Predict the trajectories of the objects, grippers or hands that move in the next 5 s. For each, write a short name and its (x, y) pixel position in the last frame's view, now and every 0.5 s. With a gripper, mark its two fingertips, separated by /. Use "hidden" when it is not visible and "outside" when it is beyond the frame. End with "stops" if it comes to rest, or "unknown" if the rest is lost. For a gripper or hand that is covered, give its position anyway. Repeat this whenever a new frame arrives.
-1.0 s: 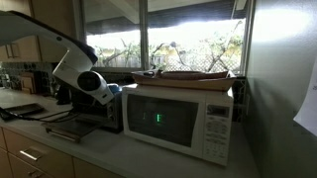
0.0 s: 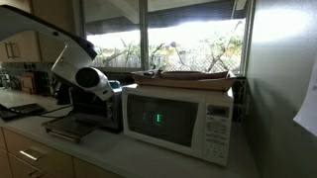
gripper: (103, 90)/(104, 82) (92, 84)/(93, 76) (68, 92)/(70, 83) (60, 96)/(61, 87) (57, 102)/(59, 93) (56, 108)/(58, 99) (66, 106)/(67, 98) (75, 106)/(76, 98) (81, 105)/(82, 98) (84, 106)/(85, 99) (83, 108)/(85, 96)

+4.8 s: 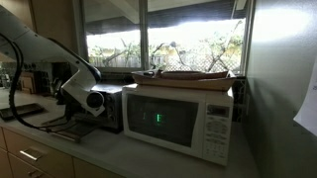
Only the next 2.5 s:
gripper: (84, 107)/(85, 98) (81, 109)/(83, 96) (76, 111)/(78, 97) (75, 107)/(73, 93) (71, 92)/(66, 81) (65, 84)/(57, 75)

